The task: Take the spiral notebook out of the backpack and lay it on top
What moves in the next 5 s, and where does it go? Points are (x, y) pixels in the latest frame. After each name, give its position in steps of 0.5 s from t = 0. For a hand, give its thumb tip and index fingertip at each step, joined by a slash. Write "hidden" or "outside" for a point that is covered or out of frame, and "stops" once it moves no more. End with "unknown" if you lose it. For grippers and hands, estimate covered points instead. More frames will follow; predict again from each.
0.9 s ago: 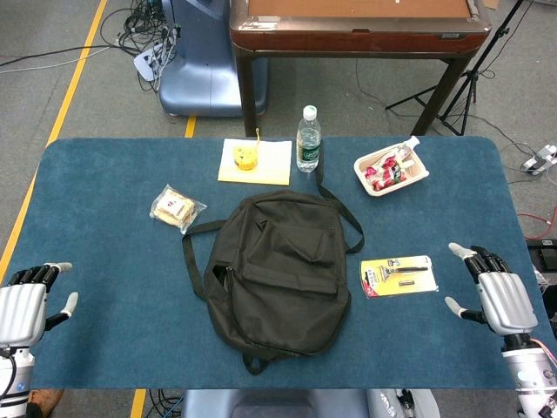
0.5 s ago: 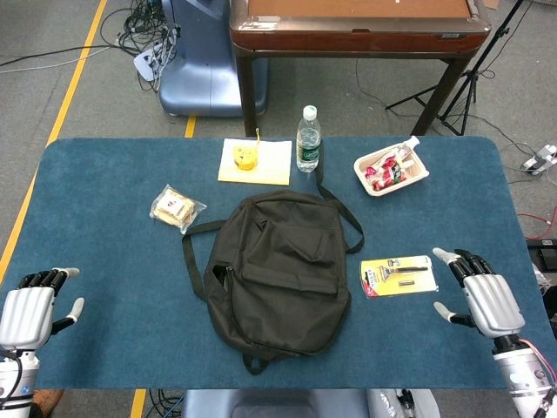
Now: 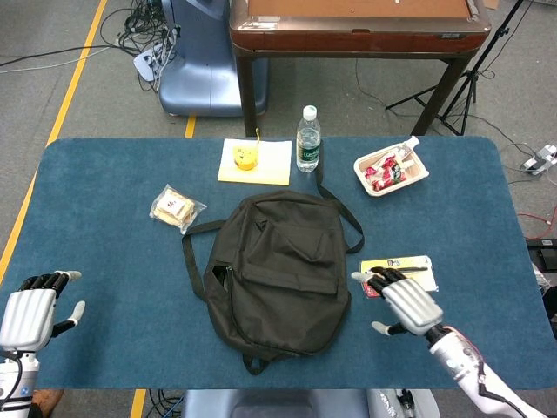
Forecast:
left robot hand: (84, 303)/(80, 274) (75, 306)/(71, 277) (79, 303)/(75, 273) (104, 287)/(104, 259) (185, 298)/(189, 284) (239, 319)/(245, 308) (249, 316)/(259, 304) (252, 320)/(274, 301) (256, 322)/(285, 297) (259, 316)/(288, 291) (262, 309)/(289, 284)
right robot hand: (373, 324)/(352, 275) (313, 339)/(281, 303) (303, 317)/(284, 297) (308, 286)/(296, 266) (310, 255)/(303, 239) (308, 248)/(305, 233) (306, 259)/(301, 243) (309, 272)/(302, 254) (310, 280)/(302, 261) (307, 280)/(299, 263) (306, 280)/(298, 263)

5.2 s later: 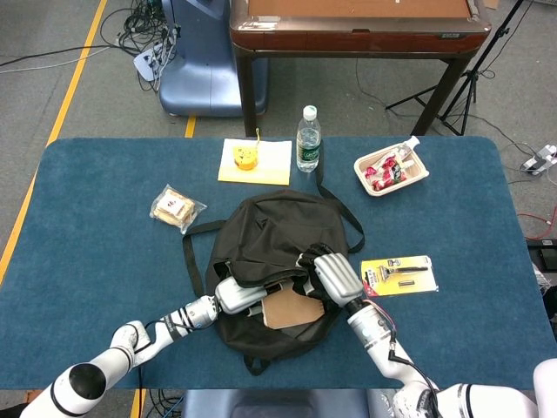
brown spiral notebook: (291, 296) (294, 293) (294, 291) (292, 290) (287, 296) (271, 287) (229, 249) (202, 218) (223, 224) (236, 246) (228, 267)
left robot hand: (264, 308)/(291, 283) (269, 306)/(294, 280) (269, 300)/(289, 280) (270, 295)/(284, 286) (264, 299)/(276, 287) (242, 294)/(254, 264) (204, 261)/(209, 227) (180, 231)/(183, 199) (207, 234)/(214, 207) (216, 250)/(225, 220) (190, 260)/(198, 217)
right robot hand: (306, 280)/(298, 263) (308, 279)/(299, 261) (308, 276)/(300, 258) (312, 269)/(306, 250) (323, 258)/(318, 237) (329, 253)/(326, 232) (324, 279)/(312, 247) (329, 306)/(307, 254) (358, 288)/(344, 227) (383, 277)/(377, 215) (406, 273)/(402, 213)

